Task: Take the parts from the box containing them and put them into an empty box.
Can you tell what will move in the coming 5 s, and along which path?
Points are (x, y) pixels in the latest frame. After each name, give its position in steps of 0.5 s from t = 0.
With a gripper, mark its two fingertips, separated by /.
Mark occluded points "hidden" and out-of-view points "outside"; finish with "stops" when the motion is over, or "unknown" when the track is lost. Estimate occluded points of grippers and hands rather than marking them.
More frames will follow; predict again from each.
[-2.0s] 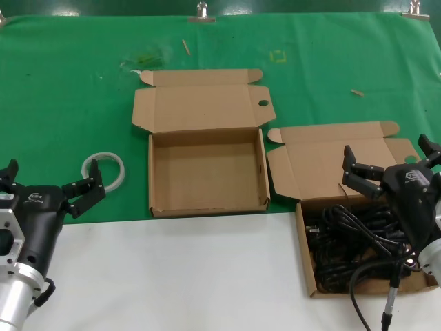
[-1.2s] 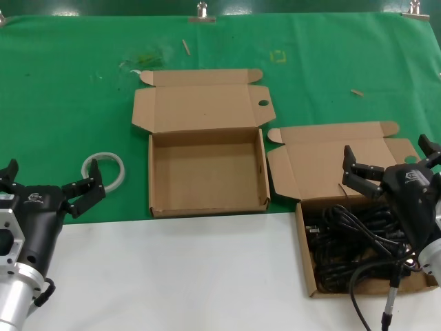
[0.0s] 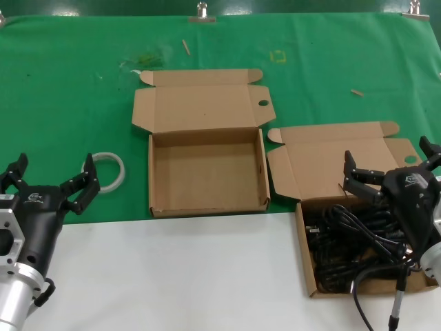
bundled black power cord: (370, 237) (370, 237) (370, 237) (370, 237) (370, 237) (370, 237) (370, 237) (370, 236) (370, 234) (368, 223) (346, 190)
robot's left gripper: (24, 157)/(90, 158) (40, 152)/(78, 153) (53, 150)/(66, 150) (58, 150)/(62, 150) stops
robot's right gripper: (348, 155)/(420, 141) (346, 162)/(412, 139) (351, 203)/(400, 156) (380, 265)/(398, 198) (365, 269)/(377, 203) (363, 266)/(373, 202) (356, 252)/(367, 194) (352, 245)/(360, 204) (349, 233)/(353, 211) (351, 219)/(352, 211) (327, 188)/(328, 181)

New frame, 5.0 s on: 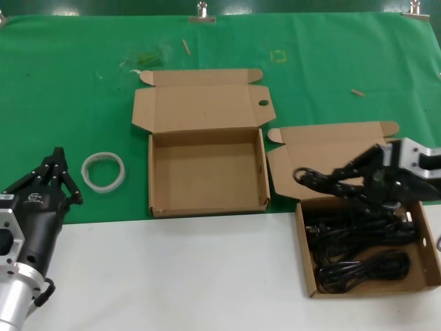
bundled black power cord: (346, 190) (279, 171) (222, 167) (203, 159) (203, 161) (203, 164) (203, 166) stops
robot's left gripper: (58, 150)/(62, 150) (58, 150)/(62, 150) (58, 150)/(62, 150) (58, 150)/(62, 150) (58, 150)/(62, 150) (58, 150)/(62, 150) (58, 150)/(62, 150) (58, 150)/(62, 150) (58, 150)/(62, 150) (55, 150)/(64, 150) (46, 151)/(73, 151)
robot's right gripper: (327, 188)/(328, 181) (262, 172)/(263, 165) (205, 170)/(205, 163) (187, 164)/(187, 158) (194, 165)/(193, 159) (191, 172)/(191, 166) (189, 175)/(187, 163) (193, 175)/(191, 149) (200, 174)/(198, 134) (180, 195)/(189, 140) (172, 196)/(201, 141)

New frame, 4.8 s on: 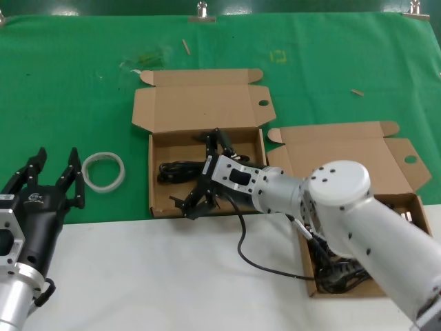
robot's left gripper: (51, 150)/(68, 150) (35, 153)/(81, 154) (22, 158)/(91, 159) (17, 160)/(94, 161) stops
robot's right gripper: (172, 199)/(193, 141) (183, 189)/(222, 140) (226, 172)/(280, 139) (296, 158)/(360, 140) (338, 152)/(409, 142) stops

